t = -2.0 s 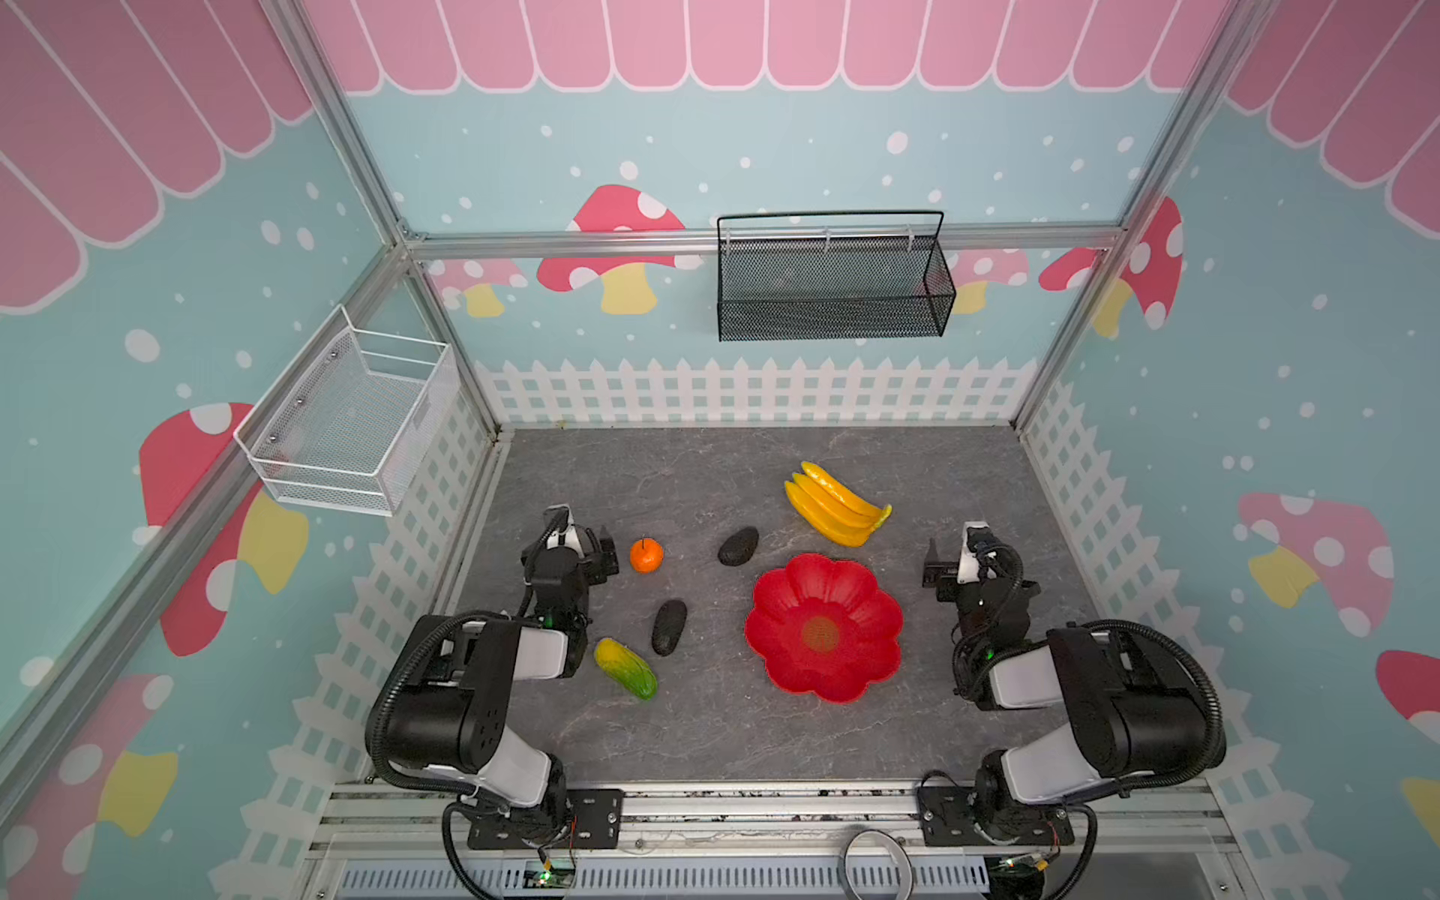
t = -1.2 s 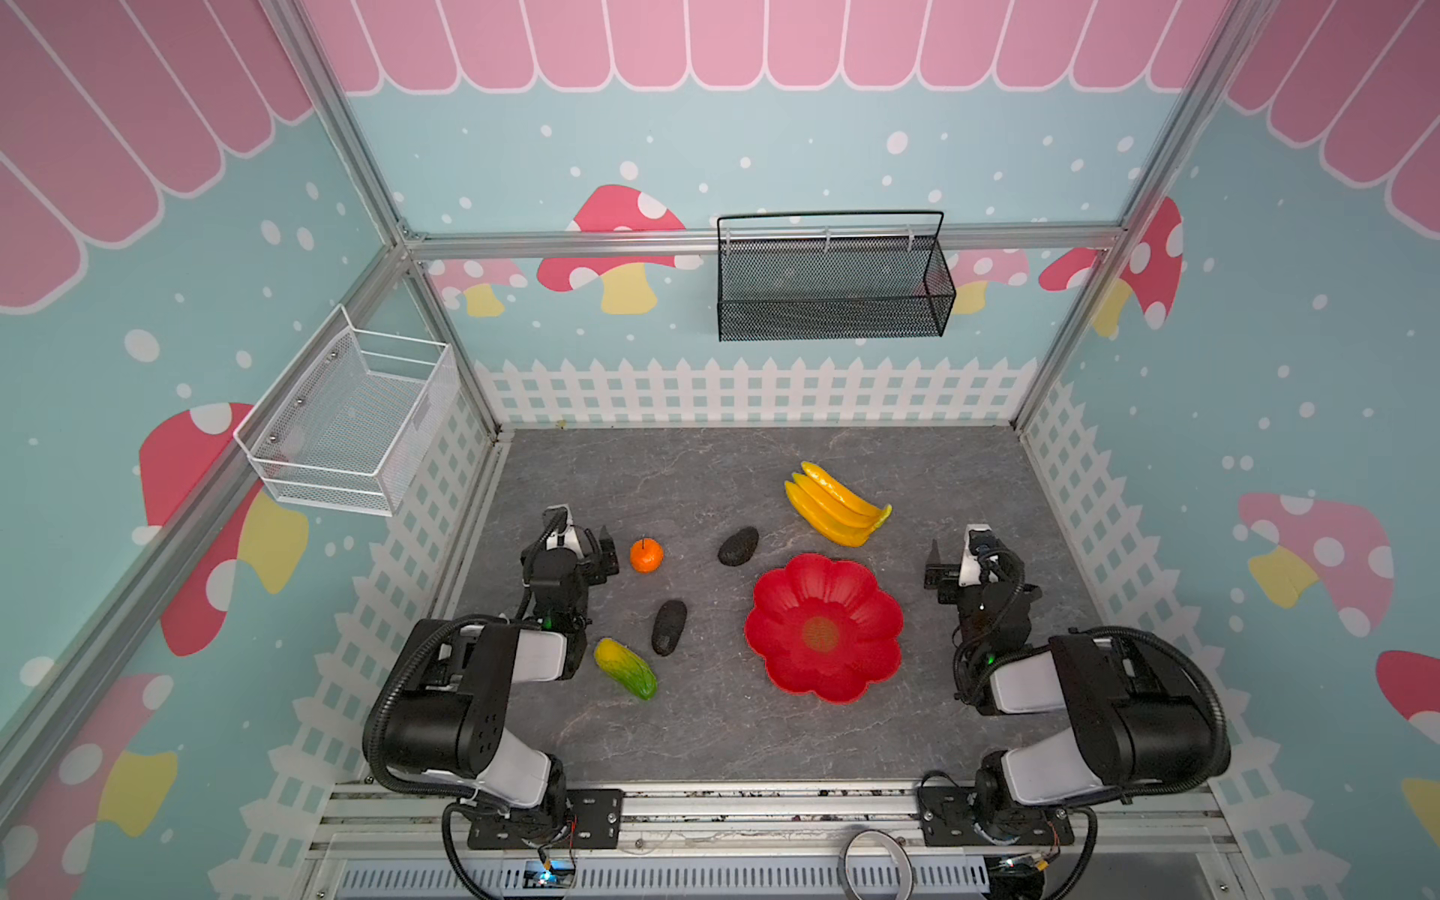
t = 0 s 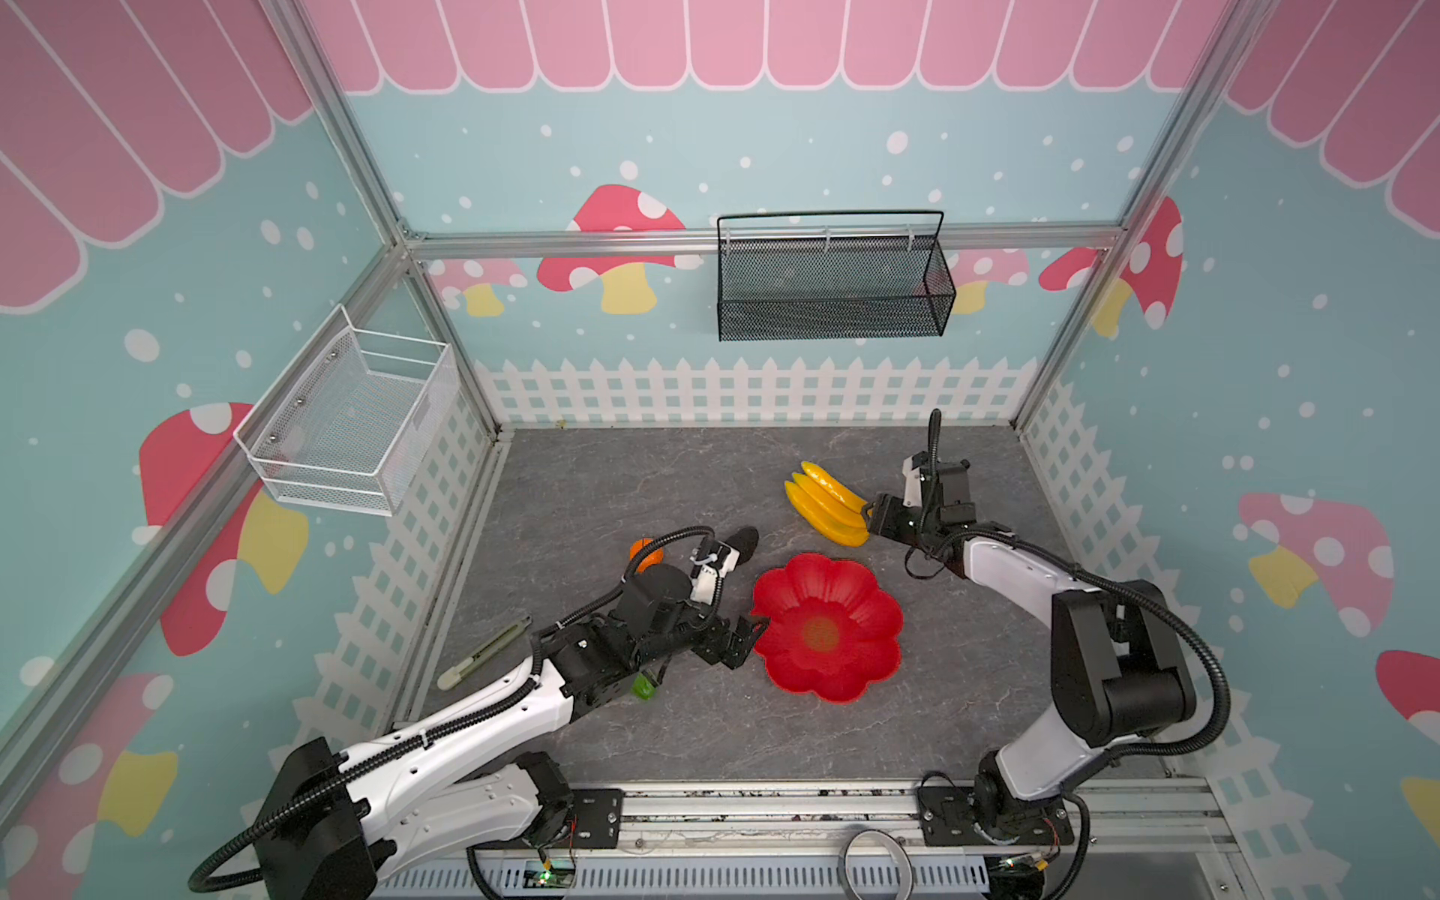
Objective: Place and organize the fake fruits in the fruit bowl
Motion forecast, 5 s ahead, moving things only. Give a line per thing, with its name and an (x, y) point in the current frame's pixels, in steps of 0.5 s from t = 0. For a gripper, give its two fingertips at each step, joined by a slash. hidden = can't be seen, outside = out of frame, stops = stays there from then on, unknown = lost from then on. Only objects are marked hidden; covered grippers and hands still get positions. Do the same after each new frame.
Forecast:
yellow banana bunch: (835, 506) (831, 500) (827, 493) (818, 499) (827, 609) (833, 634) stops
robot's left gripper: (719, 589)/(766, 622) (717, 587)/(764, 621) (700, 584)/(750, 617) (669, 612)/(721, 637) (668, 639)/(718, 661) (671, 636)/(720, 657) (688, 603)/(741, 626) (707, 541)/(745, 552) (719, 539)/(756, 550) (728, 543)/(753, 550) (759, 536)/(782, 548)
robot's right gripper: (862, 509)/(886, 520) (862, 517)/(877, 524) (865, 512)/(869, 514) (857, 491)/(860, 492) (876, 598)/(879, 599) (877, 620)/(881, 620) (863, 604)/(892, 605) (830, 560)/(866, 546) (775, 649)/(802, 621) (779, 642)/(814, 614) (814, 640)/(854, 621)

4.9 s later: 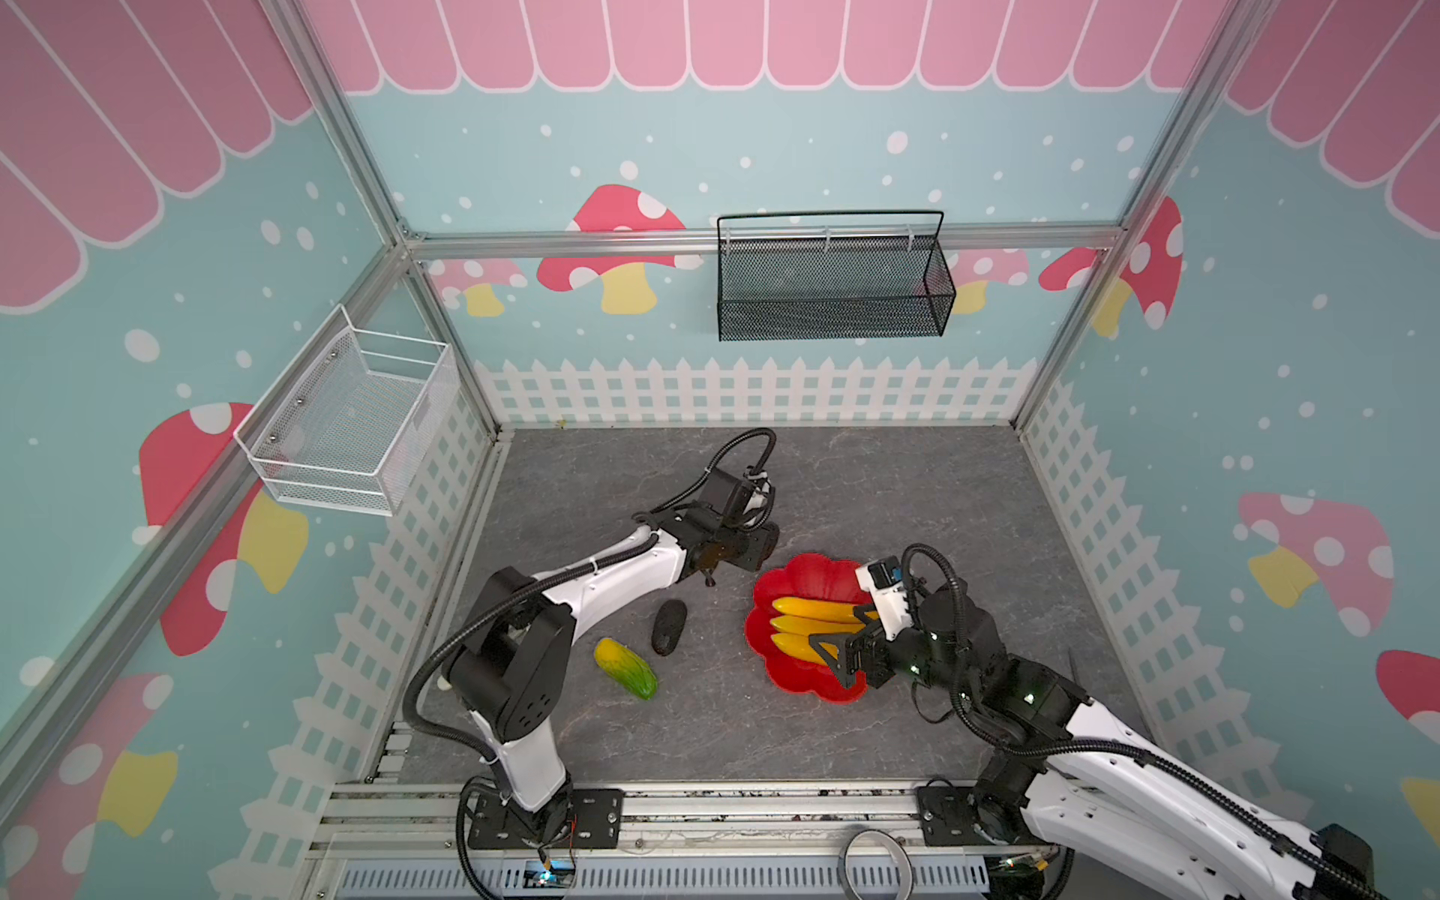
dark avocado: (758, 542) (808, 571) (828, 591) stops
dark avocado: (668, 625) (668, 625) (668, 625) (668, 625) (668, 625) (668, 625) (681, 621) (754, 597) (779, 599) stops
robot's left gripper: (748, 537)/(770, 547) (813, 567)/(833, 583) (827, 578)/(847, 595) (805, 565)/(838, 591) (643, 601)/(686, 608) (646, 623)/(684, 627) (669, 618)/(689, 621) (760, 576)/(779, 585) (774, 593)/(793, 603) (765, 583)/(797, 600) (623, 616)/(662, 607)
robot's right gripper: (811, 639)/(851, 619) (827, 641)/(867, 627) (831, 644)/(872, 631) (826, 653)/(866, 637) (768, 675)/(801, 647) (758, 675)/(789, 645) (772, 664)/(807, 639) (800, 659)/(836, 643) (810, 656)/(845, 642) (807, 662)/(842, 648) (748, 677)/(775, 641)

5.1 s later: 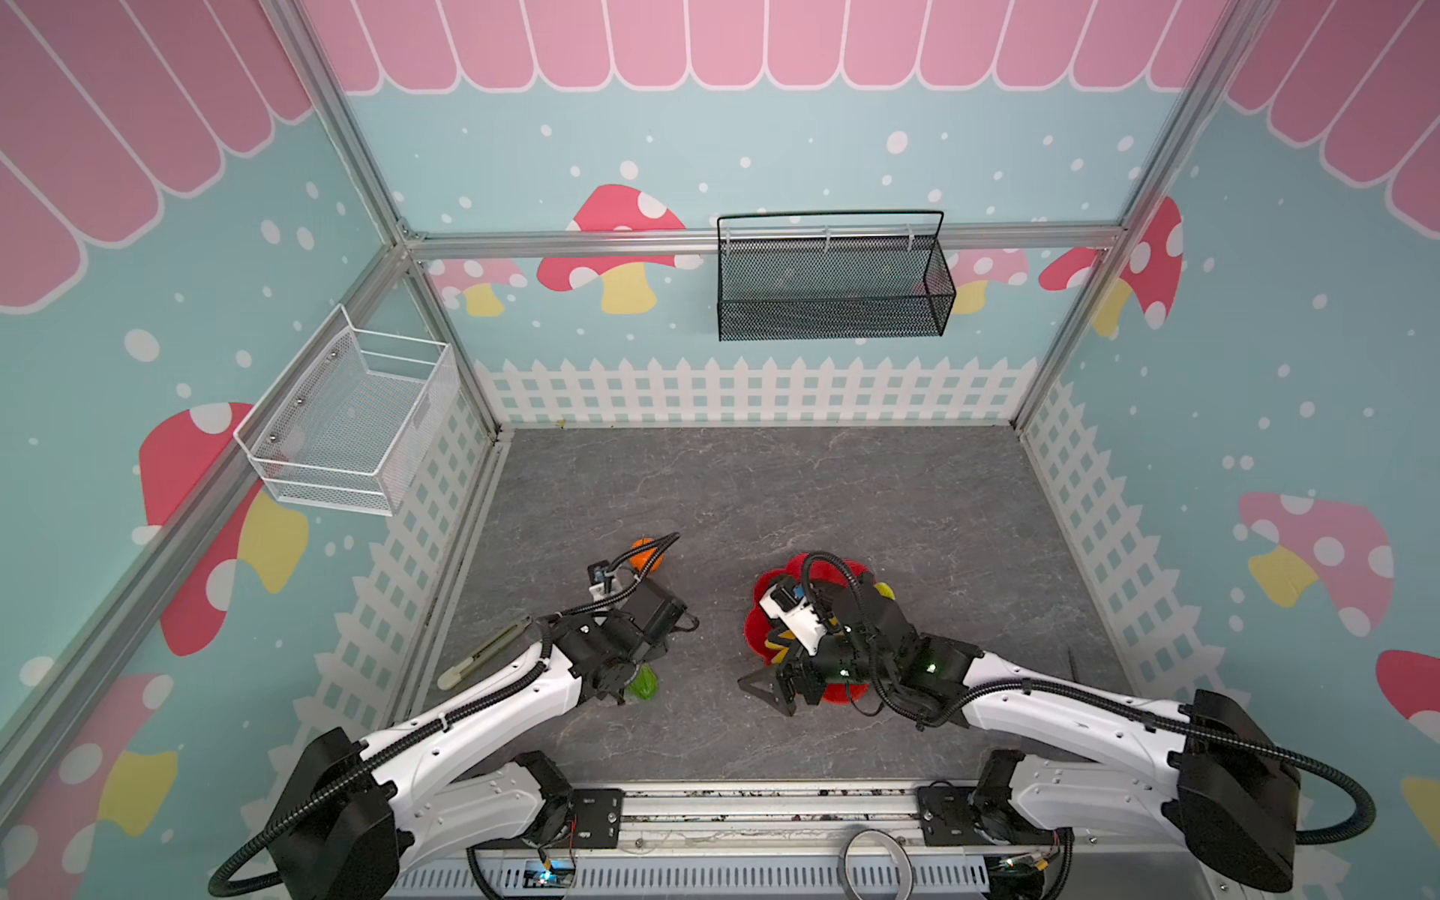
yellow-green mango: (626, 666) (623, 675) hidden (810, 547) (842, 556) (840, 572) stops
robot's left gripper: (608, 641)/(647, 628) (605, 686)/(640, 667) (651, 625)/(674, 619) (801, 568)/(821, 576) (826, 565)/(844, 583) (823, 570)/(834, 593) (820, 567)/(833, 595) (781, 538)/(804, 569) (625, 516)/(664, 518) (627, 546)/(660, 543) (641, 557)/(665, 553)
robot's right gripper: (740, 683)/(767, 646) (740, 692)/(766, 655) (786, 643)/(819, 623) (833, 637)/(867, 631) (841, 643)/(877, 639) (845, 639)/(881, 635) (844, 639)/(881, 635) (825, 627)/(859, 613) (759, 640)/(787, 608) stops

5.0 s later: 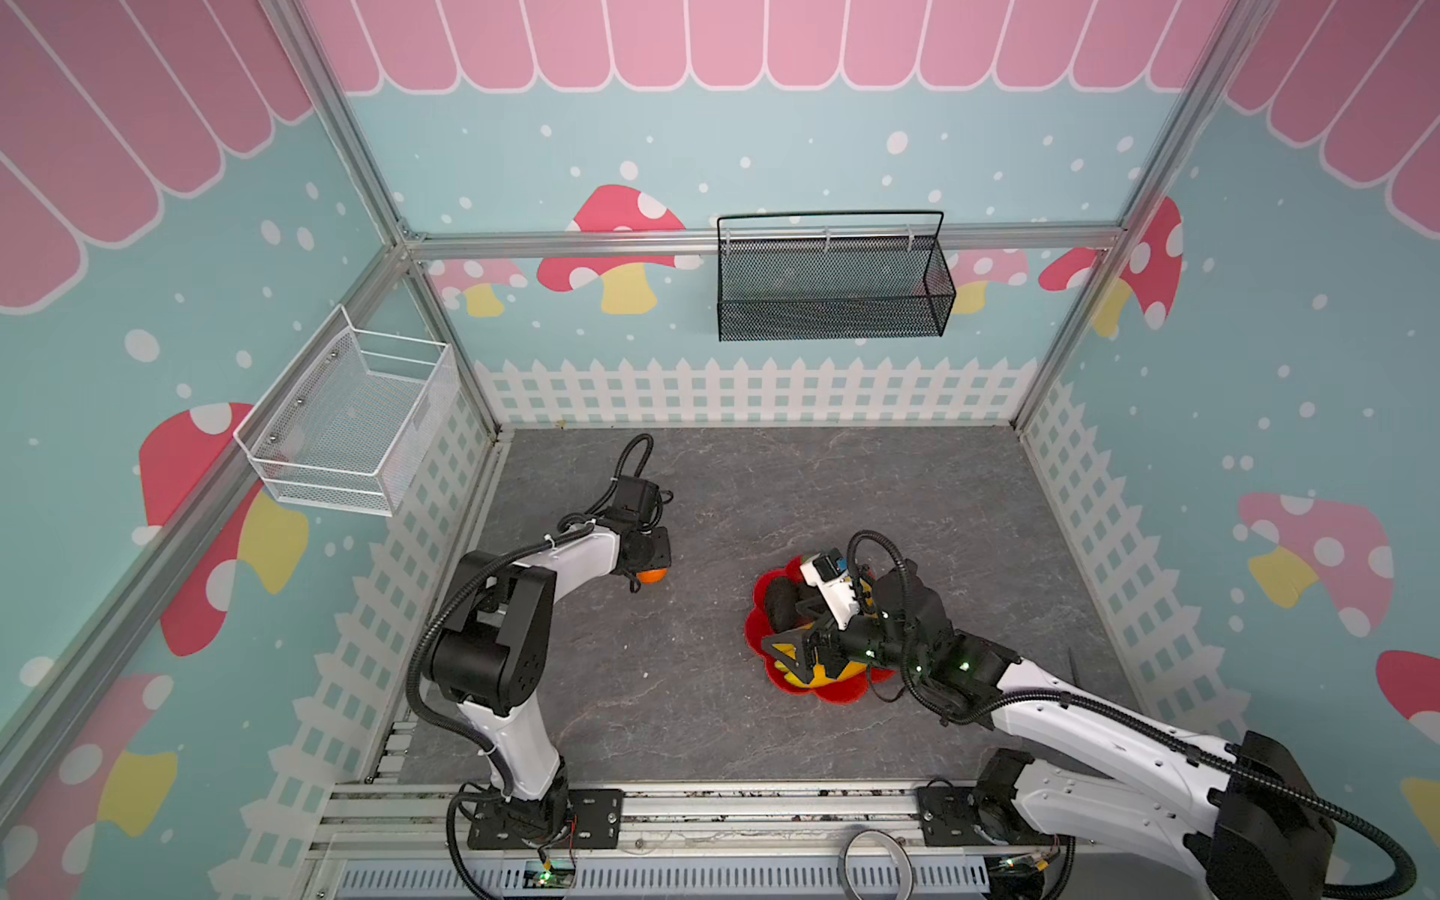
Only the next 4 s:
small orange: (650, 567) (729, 581) (763, 615) stops
robot's left gripper: (641, 557)/(665, 553) (724, 566)/(749, 569) (759, 601)/(783, 609) (754, 600)/(790, 613) (734, 548)/(788, 568) (536, 568)/(597, 556) (544, 560)/(600, 551) (547, 531)/(603, 522) (546, 539)/(602, 530)
robot's right gripper: (763, 642)/(795, 615) (797, 657)/(832, 638) (803, 654)/(838, 637) (803, 655)/(838, 638) (815, 628)/(854, 615) (946, 511)/(996, 527) (979, 575)/(1035, 595) (958, 562)/(1014, 572) (927, 536)/(982, 535)

